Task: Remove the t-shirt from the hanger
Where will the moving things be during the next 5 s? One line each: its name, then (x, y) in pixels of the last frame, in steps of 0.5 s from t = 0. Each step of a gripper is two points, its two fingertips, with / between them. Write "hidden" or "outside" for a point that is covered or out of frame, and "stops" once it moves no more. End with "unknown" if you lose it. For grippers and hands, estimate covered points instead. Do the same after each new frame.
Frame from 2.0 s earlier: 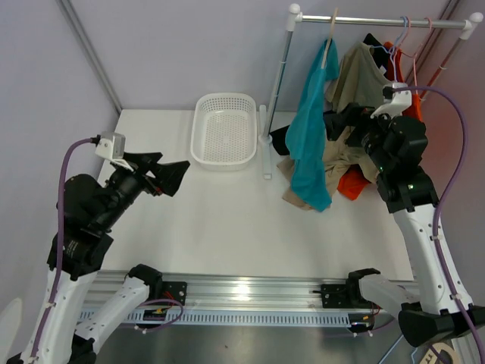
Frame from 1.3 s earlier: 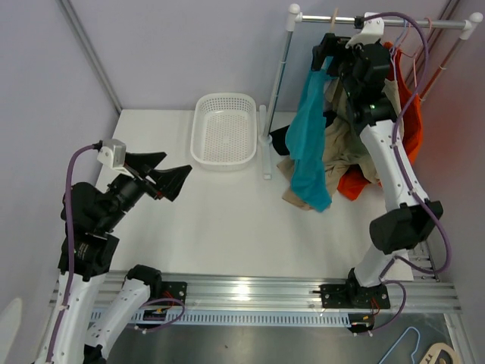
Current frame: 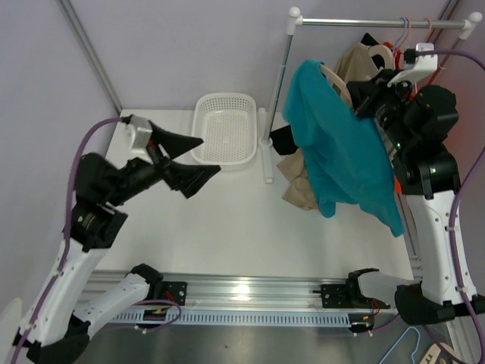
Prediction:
teal t-shirt: (339, 148) (337, 167) (329, 167) (324, 154) (327, 194) (316, 195) (287, 166) (248, 125) (238, 95) (229, 94) (224, 131)
beige plastic hanger: (356, 102) (358, 128) (348, 123) (343, 121) (340, 131) (351, 162) (359, 197) (351, 181) (337, 141) (337, 87) (324, 63)
robot's left gripper: (205, 140)/(221, 164) (280, 165)/(299, 194) (307, 182)/(325, 216) (335, 194)/(338, 198) (357, 282)/(357, 282) (314, 240)/(314, 240) (264, 112)/(264, 112) (223, 37)/(223, 37) outside outside (226, 88)/(226, 88)
robot's right gripper: (350, 82)/(351, 82) (359, 110)/(359, 110) (346, 105)/(346, 105) (340, 95)/(341, 95) (339, 92)/(339, 92) (339, 107)/(339, 107) (349, 163)/(350, 163) (345, 152)/(346, 152) (336, 103)/(337, 103) (346, 52)/(346, 52) (329, 23)/(329, 23)

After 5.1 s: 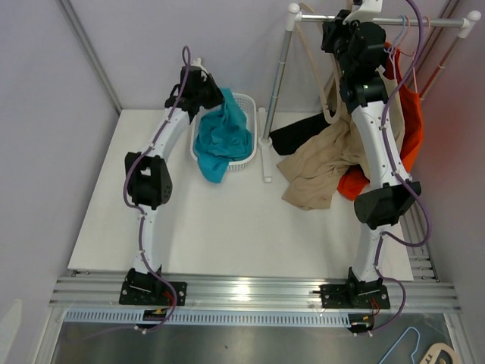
beige t-shirt: (349, 138) (349, 138) (349, 138) (349, 138) (349, 138) (348, 138) (345, 136) (343, 136) (346, 138) (348, 152) (350, 164)
beige plastic hanger: (322, 61) (321, 65) (322, 68) (326, 68) (327, 69) (324, 71) (324, 71) (325, 71) (323, 73) stops
blue wire hanger: (386, 64) (386, 64) (386, 64) (386, 64) (386, 64) (384, 64) (380, 63) (372, 68) (375, 68) (373, 85) (369, 99)
robot's left gripper: (227, 99)/(227, 99) (220, 153)/(237, 141) (211, 109)/(234, 101) (206, 100)/(234, 98) (205, 96)/(234, 96) (213, 101)/(240, 101) (214, 101)/(242, 101) (240, 106)/(265, 121) (264, 110)/(281, 135) (326, 161)/(336, 191) (354, 179)/(362, 207)
robot's right gripper: (327, 23)/(327, 23) (323, 32)/(324, 32) (315, 47)/(338, 50) (390, 37)/(415, 45) (385, 57)/(400, 64) (384, 59)/(394, 64) (383, 57)/(383, 57) (375, 63)/(375, 63) (383, 62)/(383, 62) (376, 96)/(376, 96) (377, 99)/(377, 99)

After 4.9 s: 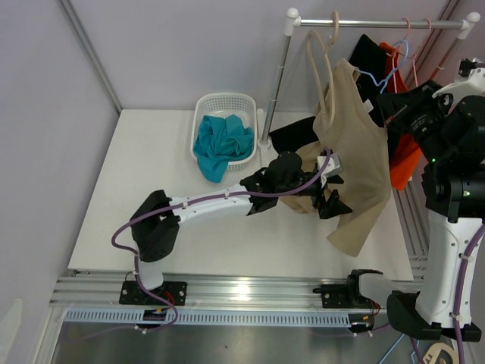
beige t-shirt: (350, 163) (349, 168) (345, 171) (333, 185) (332, 181) (336, 177) (334, 168) (340, 166) (339, 158) (331, 140) (335, 140)
blue wire hanger: (371, 97) (362, 106) (360, 108) (349, 123) (350, 117) (356, 114) (363, 115) (367, 111) (359, 95) (354, 74) (355, 73)
robot's left gripper: (344, 183)/(352, 210) (379, 173)/(382, 180) (358, 204)/(358, 204) (371, 227)/(371, 227) (378, 252)/(378, 252) (329, 242)/(329, 242) (307, 205)/(307, 205) (300, 179)/(299, 185) (325, 170)/(330, 201) (337, 176)/(351, 203) (339, 164)/(356, 186)
robot's right gripper: (382, 96)/(382, 96) (369, 102)/(369, 102) (367, 100)/(367, 100) (356, 108)/(356, 108) (357, 102)/(357, 102) (369, 101)/(369, 101) (378, 106)/(378, 106) (382, 107)/(382, 107) (364, 85)/(364, 85) (360, 60)/(360, 60) (360, 59)/(360, 59)

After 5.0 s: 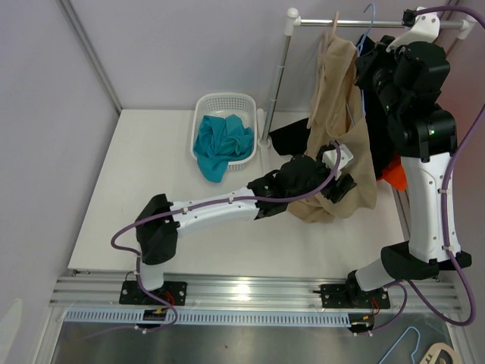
beige t-shirt: (335, 140) (344, 153) (350, 169) (344, 168) (326, 172) (317, 184) (316, 208) (298, 198) (258, 148) (224, 89) (233, 118)
beige plastic hanger: (322, 72) (320, 73) (308, 72) (300, 72) stops
blue wire hanger: (355, 73) (351, 80) (339, 84) (342, 92) (347, 110) (362, 144) (370, 132) (354, 93) (345, 71) (335, 70) (328, 72)
robot's left gripper: (342, 167)/(355, 183) (365, 194)/(365, 194) (389, 196)/(389, 196) (387, 229)/(387, 229) (345, 251)/(345, 251) (308, 152)/(308, 152) (309, 188)/(309, 188) (292, 207)/(292, 207) (251, 73)/(251, 73) (220, 16)/(220, 16) (232, 84)/(232, 84)
robot's right gripper: (360, 59)/(360, 59) (354, 62)/(354, 62) (335, 70)/(335, 70) (337, 67)/(337, 67) (341, 79)/(341, 79) (364, 114)/(364, 114) (382, 109)/(382, 109) (358, 63)/(358, 63) (347, 44)/(347, 44) (336, 49)/(336, 49) (310, 54)/(330, 54)

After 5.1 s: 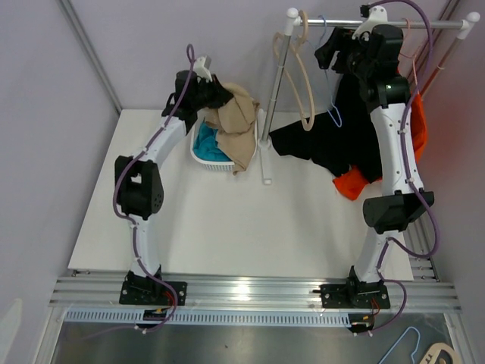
beige t-shirt: (234, 124) (232, 133) stops
black t-shirt: (350, 121) (350, 121) (350, 121) (349, 121) (348, 121) (349, 121) (344, 120) (343, 121) (344, 151) (345, 158) (345, 158)
blue wire hanger: (327, 72) (321, 74) stops
pink wire hanger: (391, 62) (391, 62) (391, 62) (389, 63) (386, 64) (390, 64) (387, 63) (388, 66) (385, 102) stops
robot's left gripper: (231, 96)/(233, 96) (219, 127)/(238, 124) (216, 109)/(234, 110) (207, 92)/(227, 98) (203, 89)/(224, 95) (205, 89)/(226, 96) (208, 90)/(229, 99) (230, 92)/(237, 114) (285, 136)/(297, 168) (267, 138)/(293, 170) (256, 156)/(276, 202)
robot's right gripper: (318, 52)/(339, 54) (399, 40)/(424, 49) (405, 58)/(420, 67) (384, 49)/(400, 54) (381, 53)/(385, 54) (387, 52)/(391, 53) (389, 46)/(389, 46) (393, 40)/(393, 40) (385, 90)/(385, 90) (389, 89)/(389, 89) (389, 88)/(389, 88)

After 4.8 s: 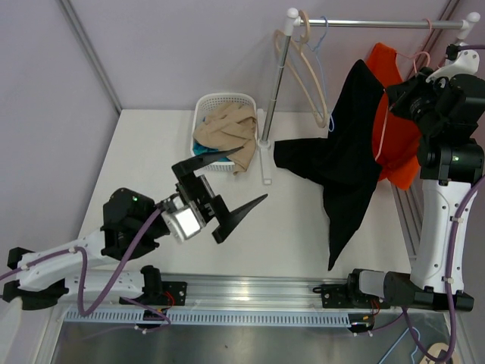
black t-shirt: (345, 158) (345, 158) (346, 162) (348, 158) (350, 197) (324, 201) (316, 201) stops
pink wire hanger: (386, 106) (387, 105) (389, 106) (387, 107) (382, 118) (381, 132) (378, 116) (372, 89) (358, 69) (343, 73) (334, 76)
robot's left gripper: (245, 149)/(268, 194) (309, 160)/(324, 198) (340, 178)/(351, 210) (366, 194)/(366, 195) (359, 234)/(359, 235) (329, 230)/(329, 230) (330, 151)/(330, 151) (302, 181)/(320, 197) (304, 190)/(323, 204) (301, 198)/(320, 210) (302, 203)/(321, 212)
robot's right gripper: (390, 88)/(390, 88) (391, 86)/(391, 86) (393, 87)/(393, 87) (392, 88)/(392, 88) (385, 89)/(385, 89) (388, 92)/(388, 92) (393, 95)/(393, 95) (375, 58)/(375, 58) (361, 34)/(361, 34) (339, 45)/(339, 45) (323, 58)/(335, 59)

